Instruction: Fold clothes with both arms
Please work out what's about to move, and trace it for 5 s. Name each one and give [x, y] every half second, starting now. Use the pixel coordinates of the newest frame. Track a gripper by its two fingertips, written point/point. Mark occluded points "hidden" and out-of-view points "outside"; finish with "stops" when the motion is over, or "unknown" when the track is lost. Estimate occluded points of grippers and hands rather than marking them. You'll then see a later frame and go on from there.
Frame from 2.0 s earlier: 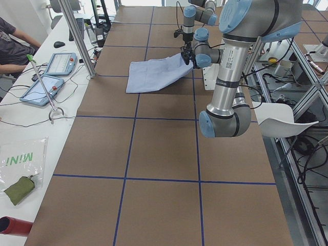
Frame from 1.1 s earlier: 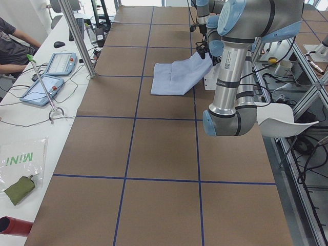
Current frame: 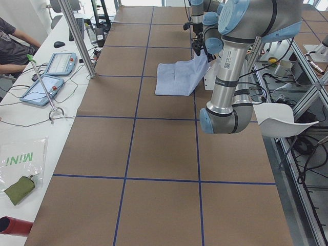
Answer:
light blue shirt: [181, 77] [178, 78] [175, 79] [172, 80] [171, 80] [171, 80] [171, 80] [171, 79] [170, 79] stops
robot's left gripper: [205, 62]/[205, 61] [188, 65]/[188, 65] [175, 70]/[175, 70] [171, 73]/[171, 73] [171, 78]/[171, 78] [170, 84]/[170, 84] [166, 86]/[166, 85] [157, 88]/[154, 83] [148, 91]/[144, 80] [146, 93]/[142, 82] [146, 93]/[142, 83]
robot's right gripper: [197, 50]/[198, 50] [183, 52]/[183, 51] [172, 54]/[172, 53] [164, 54]/[164, 54] [159, 60]/[159, 60] [155, 66]/[155, 65] [153, 67]/[153, 67] [150, 67]/[154, 63] [157, 71]/[161, 66] [159, 79]/[161, 73] [145, 79]/[145, 71]

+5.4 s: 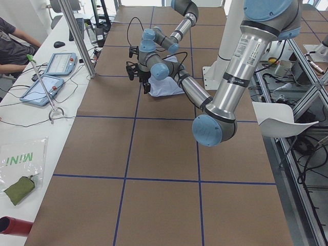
robot's left gripper: [145, 93]/[141, 82] [133, 97]/[132, 85] [111, 117]/[117, 105] [104, 157]/[114, 141] [113, 174]/[122, 157] [118, 179]/[127, 162] [132, 179]/[137, 161] [135, 178]/[140, 160] stops
robot's right gripper: [138, 75]/[138, 68] [133, 53]/[133, 46] [134, 17]/[133, 11] [147, 4]/outside [156, 4]/outside [161, 6]/[160, 1] [162, 8]/[162, 4] [161, 5]/[162, 2] [163, 3]/outside stops

